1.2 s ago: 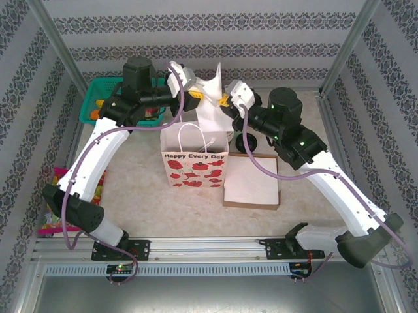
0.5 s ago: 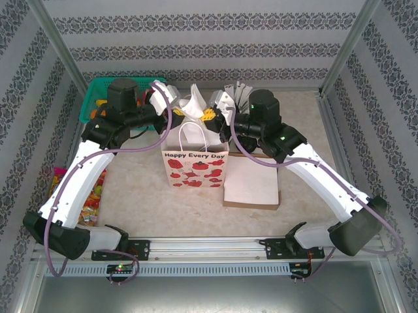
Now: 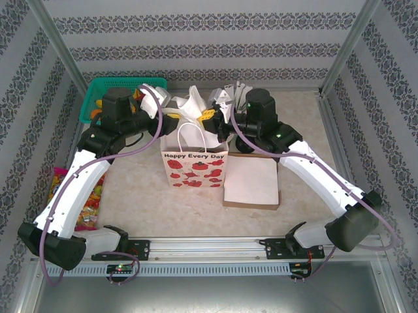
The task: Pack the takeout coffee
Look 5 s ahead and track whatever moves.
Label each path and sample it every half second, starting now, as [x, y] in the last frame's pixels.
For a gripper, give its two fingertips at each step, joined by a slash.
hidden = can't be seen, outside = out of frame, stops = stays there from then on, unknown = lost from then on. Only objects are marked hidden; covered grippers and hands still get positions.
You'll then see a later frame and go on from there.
white paper napkin: [192, 120] [187, 128] [185, 132] [175, 136] [174, 137] [174, 138] [173, 140] [173, 142] [172, 146] [175, 147] [182, 145]
printed paper gift bag: [195, 154] [194, 155] [194, 156] [188, 158] [187, 158] [186, 158] [185, 157] [185, 157] [185, 158] [186, 157] [189, 154]
robot's left gripper: [167, 105]/[179, 117] [161, 107]/[176, 115] [158, 113]/[173, 120] [149, 114]/[166, 120] [146, 119]/[164, 124] [156, 128]/[164, 130] [159, 127]/[166, 129] [129, 125]/[155, 124] [107, 154]/[130, 141] [125, 163]/[146, 150] [132, 164]/[153, 151]
robot's right gripper: [199, 119]/[199, 119] [189, 126]/[189, 126] [186, 131]/[187, 131] [177, 132]/[177, 132] [180, 138]/[181, 137] [174, 135]/[178, 127] [170, 136]/[174, 126] [180, 131]/[181, 130] [175, 139]/[176, 138] [177, 144]/[186, 136] [224, 130]/[246, 128]

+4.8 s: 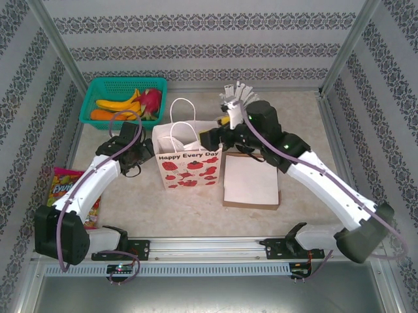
white paper napkin: [179, 146] [187, 144] stops
robot's left gripper: [130, 164]/[151, 151] [136, 162]/[157, 150] [139, 161]/[160, 150] [111, 154]/[134, 141] [94, 165]/[116, 154] [117, 149]/[139, 146] stops
robot's right gripper: [200, 134]/[219, 123] [254, 136]/[276, 142] [264, 138]/[285, 147] [278, 144]/[301, 154] [291, 160]/[314, 169] [281, 157]/[304, 162] [283, 151]/[306, 157] [285, 147]/[309, 152] [276, 148]/[299, 150] [278, 140]/[300, 143] [270, 142]/[292, 142]

